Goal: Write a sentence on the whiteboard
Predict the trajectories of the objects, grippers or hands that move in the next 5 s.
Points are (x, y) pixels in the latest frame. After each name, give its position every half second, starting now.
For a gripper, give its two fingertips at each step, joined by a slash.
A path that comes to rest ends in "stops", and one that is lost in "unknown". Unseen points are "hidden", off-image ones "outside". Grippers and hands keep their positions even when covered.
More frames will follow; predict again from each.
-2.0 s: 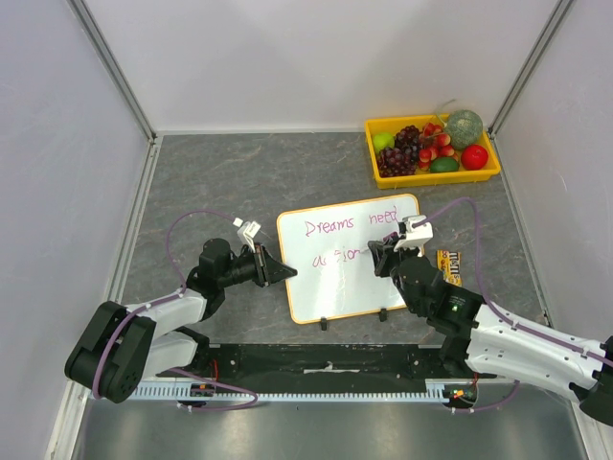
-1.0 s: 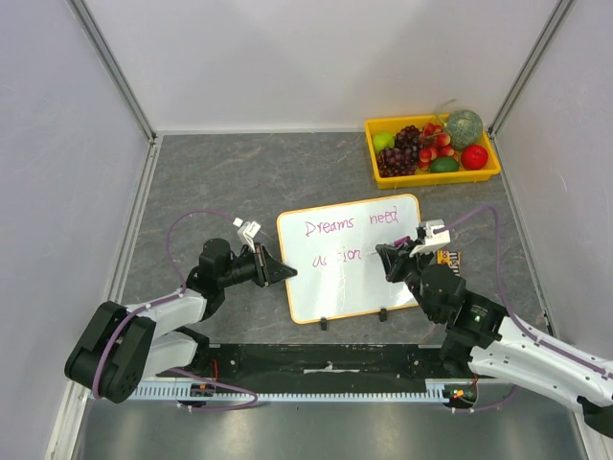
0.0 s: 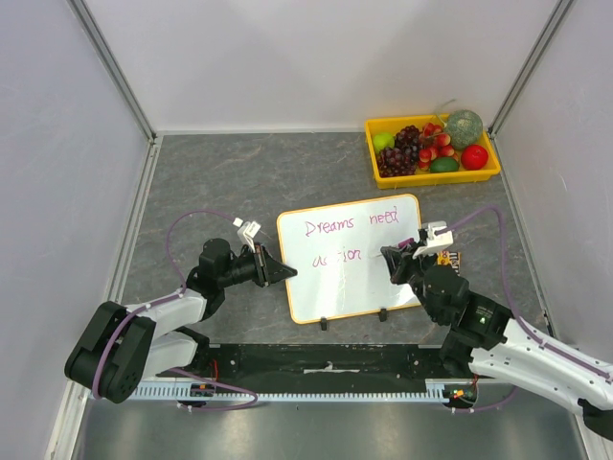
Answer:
magenta marker pen: (395, 248) (393, 235) (392, 222) (405, 221) (408, 230) (409, 235) (402, 233) (398, 233) (396, 235) stops
robot's right gripper: (386, 247)/(386, 247) (360, 248)/(360, 248) (375, 222)/(375, 222) (402, 220)/(403, 220) (406, 233)/(406, 233) (396, 238)/(396, 238) (391, 233)/(391, 233) (389, 229)/(389, 229) (389, 237)/(389, 237) stops

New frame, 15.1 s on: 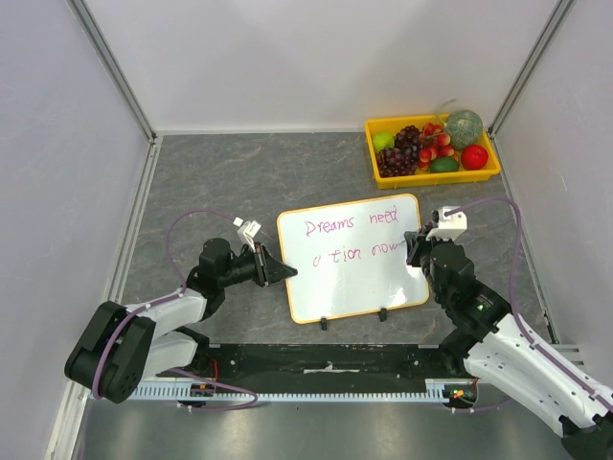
magenta marker pen: (415, 234) (418, 231) (421, 234) (421, 239) (425, 241) (427, 240) (435, 235) hidden (436, 235) (433, 245) (434, 245)
robot's left gripper: (293, 270)/(295, 271) (293, 270)/(295, 271) (293, 270)/(295, 271) (293, 270)/(295, 271) (293, 271)/(294, 271) (285, 268)/(294, 271) (277, 264)/(292, 270) stops
robot's right gripper: (410, 233)/(411, 233) (412, 229)/(412, 229) (417, 235)/(417, 235) (415, 238)/(416, 239) (420, 240)/(420, 240) (417, 242)/(418, 242) (432, 230)/(433, 230) (444, 222)/(444, 222) (435, 234)/(436, 234) (425, 241)/(447, 244) (429, 234)/(463, 240)

